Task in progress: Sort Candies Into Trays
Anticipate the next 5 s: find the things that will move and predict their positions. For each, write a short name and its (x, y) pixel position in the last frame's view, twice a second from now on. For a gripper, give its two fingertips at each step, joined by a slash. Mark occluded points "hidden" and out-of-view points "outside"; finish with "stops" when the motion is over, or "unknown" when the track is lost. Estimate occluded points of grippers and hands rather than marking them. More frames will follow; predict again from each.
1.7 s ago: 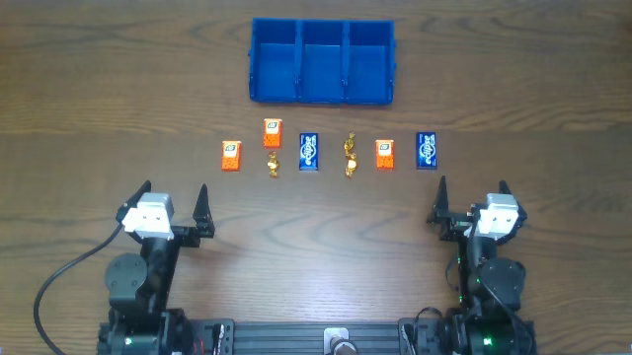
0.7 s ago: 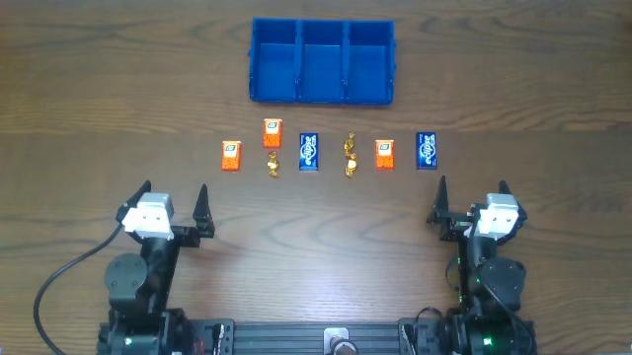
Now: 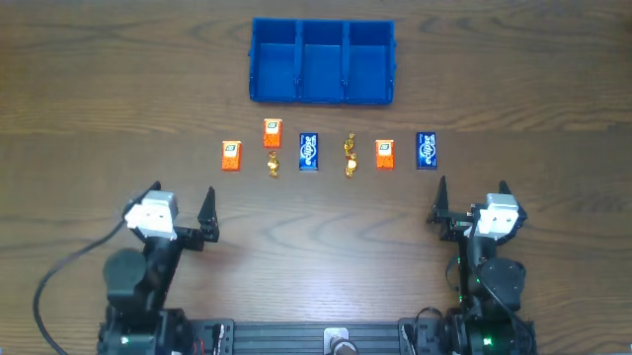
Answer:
orange Tic Tac box: (231, 156) (231, 156) (231, 156) (231, 156) (231, 156) (231, 156) hidden hidden (274, 52) (279, 77) (279, 77)
robot's left gripper: (167, 175)/(218, 187) (167, 113)/(217, 118) (218, 128)/(260, 133) (218, 144)/(257, 147) (217, 147)/(256, 150) (223, 147)/(256, 150) (232, 148)/(247, 149) (244, 70)/(260, 71) (274, 41)/(289, 42) (267, 42)/(300, 45) (247, 16)/(300, 20)

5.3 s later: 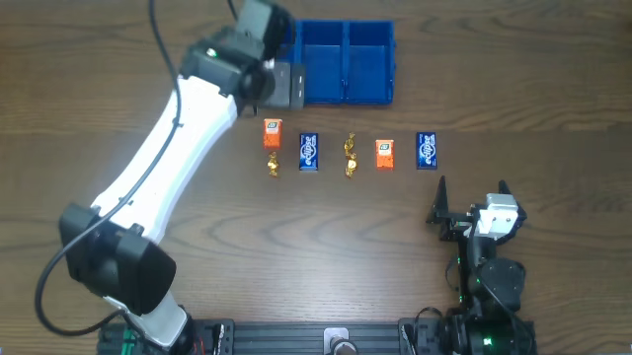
orange Tic Tac box: (273, 133) (273, 133) hidden hidden hidden hidden hidden hidden (275, 73) stops
robot's left gripper: (254, 73)/(305, 78) (258, 119)/(302, 122) (260, 129)/(300, 129) (265, 128)/(293, 129) (275, 127)/(288, 127) (280, 31)/(296, 31) (275, 43)/(290, 42) (259, 41)/(303, 42) (362, 83)/(409, 86) (382, 136)/(422, 137) (383, 149)/(416, 150)

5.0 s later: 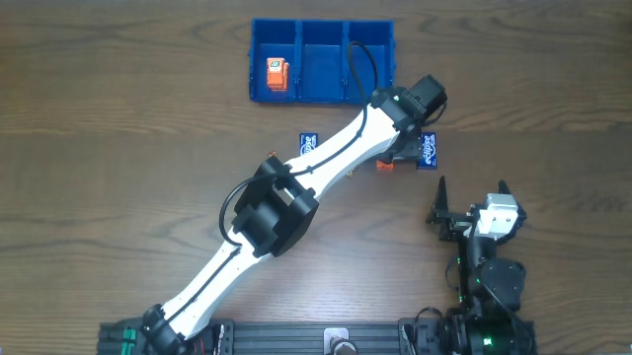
orange Tic Tac box: (384, 155) (389, 156) (389, 156) hidden (266, 37) (276, 55) (275, 55) (273, 70) stops
robot's left gripper: (383, 149)/(416, 150) (391, 150)/(407, 150) (391, 149)/(406, 148) (324, 35)/(342, 32) (266, 23)/(283, 21) (275, 41)/(291, 40) (273, 39)/(289, 40) (262, 38)/(298, 40) outside (132, 37)/(190, 36) (104, 142)/(160, 139)

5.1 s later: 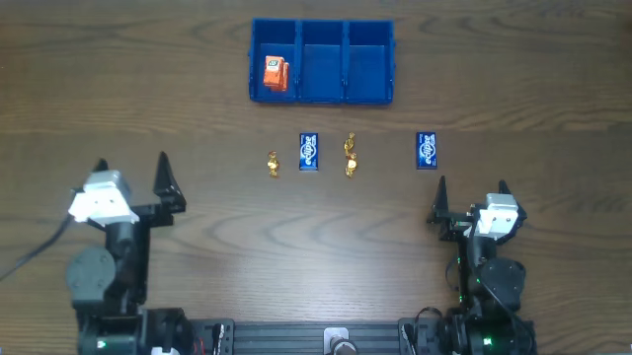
robot's left gripper: (111, 149)/(170, 149) (153, 172)/(206, 179) stops
robot's right gripper: (444, 178)/(499, 181) (444, 178)/(499, 181) (444, 178)/(499, 181) (444, 178)/(499, 181) (458, 172)/(518, 178) (457, 104)/(524, 102) (407, 134)/(455, 134) (406, 139)/(451, 140) (404, 146)/(448, 147) (411, 151)/(445, 151) (422, 152)/(434, 152)

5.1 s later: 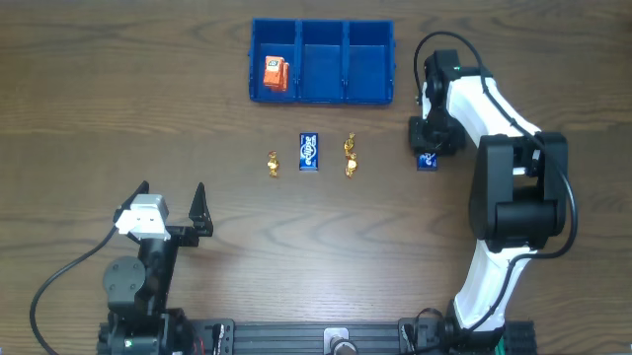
blue Eclipse mint pack: (427, 152) hidden hidden (327, 61) (328, 72) (328, 74) (328, 74) (328, 74) (328, 74) hidden hidden
blue Eclipse mint pack: (309, 152) (309, 152) (309, 152) (309, 152) (309, 152) (309, 152) (309, 152) (309, 152) (309, 152) (310, 102) (317, 69)
robot's right gripper: (422, 152)/(434, 153) (371, 19)/(388, 19) (320, 31)/(336, 30) (320, 44)/(335, 44) (296, 49)/(341, 47) (304, 86)/(356, 84) (297, 147)/(340, 146) (298, 151)/(336, 152) (304, 153)/(318, 153) (305, 120)/(320, 119) (316, 21)/(333, 22)

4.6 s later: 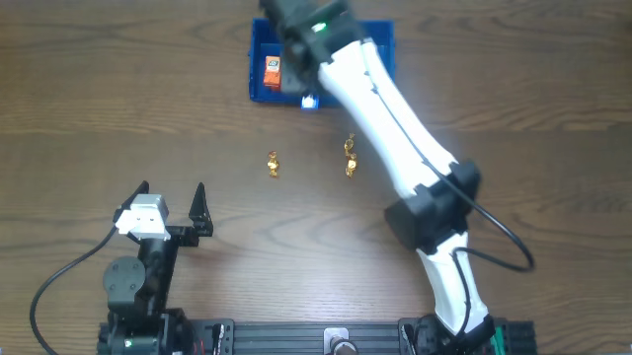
blue Eclipse mint pack: (310, 90) (319, 63) (325, 49) (326, 58) (329, 64) stops
robot's right gripper: (303, 82)/(319, 83) (316, 23)/(333, 23) (319, 45)/(334, 44) (303, 44)/(347, 42) (267, 114)/(316, 104) (256, 170)/(299, 162) (259, 163)/(297, 159) (271, 165)/(286, 163) (281, 167)/(286, 166) (363, 23)/(370, 24) (365, 27)/(370, 27)

